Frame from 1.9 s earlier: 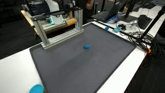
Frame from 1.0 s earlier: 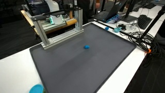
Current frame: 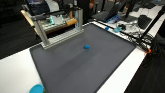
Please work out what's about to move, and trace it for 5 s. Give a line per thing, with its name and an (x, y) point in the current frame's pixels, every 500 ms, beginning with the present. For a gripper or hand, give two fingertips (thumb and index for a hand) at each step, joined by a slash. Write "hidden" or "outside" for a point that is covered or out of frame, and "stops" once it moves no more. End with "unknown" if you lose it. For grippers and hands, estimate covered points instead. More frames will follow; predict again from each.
gripper: outside outside outside (65, 0)/outside (65, 1)/(75, 1) (66, 3)/(75, 3) (66, 5)/(76, 5) (65, 6)/(74, 5) (65, 7)/(73, 6) (65, 7)/(73, 6) (66, 6)/(74, 6)

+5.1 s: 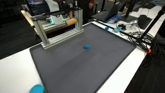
wooden hand roller: (71, 19) (71, 19) (71, 19) (71, 19) (71, 19) (75, 18) (82, 20) (88, 25) (89, 30) (88, 33) (87, 37)
human hand: (89, 7)/(90, 9) (89, 7)/(90, 9) (89, 7)/(90, 9) (89, 7)/(90, 9) (89, 7)/(90, 9) (89, 7)/(90, 9) (90, 6)/(91, 9) outside (97, 6)/(98, 8) (97, 7)/(97, 9) (96, 8)/(97, 10)
gripper: (66, 7)/(74, 6) (67, 8)/(73, 7) (66, 7)/(73, 7) (67, 8)/(72, 7) (68, 7)/(72, 7) (71, 6)/(75, 6) (79, 5)/(83, 5) (86, 15)/(91, 14) (87, 17)/(91, 16) (84, 23)/(90, 22) (86, 26)/(91, 25)

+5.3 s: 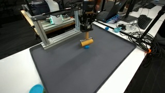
wooden hand roller: (87, 40) (87, 39) (88, 39) (88, 39) (87, 40) (86, 41) (85, 41) (86, 40) (88, 41) (88, 43) (88, 45)
gripper: (85, 29)/(90, 28) (84, 31)/(89, 30) (85, 30)/(90, 29) (86, 27)/(91, 26) (85, 30)/(90, 29) (85, 31)/(89, 30) (84, 32)/(89, 31) (85, 28)/(90, 28) (85, 30)/(90, 30) (86, 32)/(91, 31) (86, 35)/(91, 34)

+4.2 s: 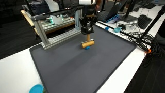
wooden hand roller: (88, 42) (88, 44) (88, 45) (88, 45) (88, 44) (87, 43) stops
gripper: (86, 31)/(91, 30) (86, 33)/(91, 32) (86, 35)/(91, 34) (86, 35)/(91, 34) (85, 34)/(90, 33) (85, 34)/(90, 33) stops

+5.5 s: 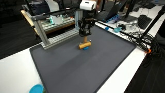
wooden hand roller: (85, 43) (86, 41) (86, 38) (86, 38) (86, 43) (87, 44) (87, 44) (88, 44) (89, 45) (90, 39) (90, 32)
gripper: (83, 33)/(88, 33) (82, 33)/(86, 33) (82, 31)/(87, 30) (84, 27)/(89, 26) (84, 34)/(89, 33) (84, 34)/(89, 33) (84, 35)/(90, 34) (85, 35)/(90, 35) (85, 36)/(91, 35) (88, 24)/(94, 22) (87, 19)/(91, 18)

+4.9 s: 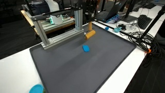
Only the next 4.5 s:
wooden hand roller: (90, 31) (90, 34) (91, 36) (89, 37) (87, 38) (86, 39) (85, 41) (85, 42) (86, 43) (87, 45)
gripper: (88, 18)/(92, 17) (86, 24)/(89, 23) (91, 24)/(93, 22) (91, 23)/(90, 21) (89, 28)/(86, 25) (88, 30)/(86, 27) (87, 34)/(85, 31) (87, 34)/(85, 30) (86, 34)/(85, 31) (88, 35)/(86, 32)

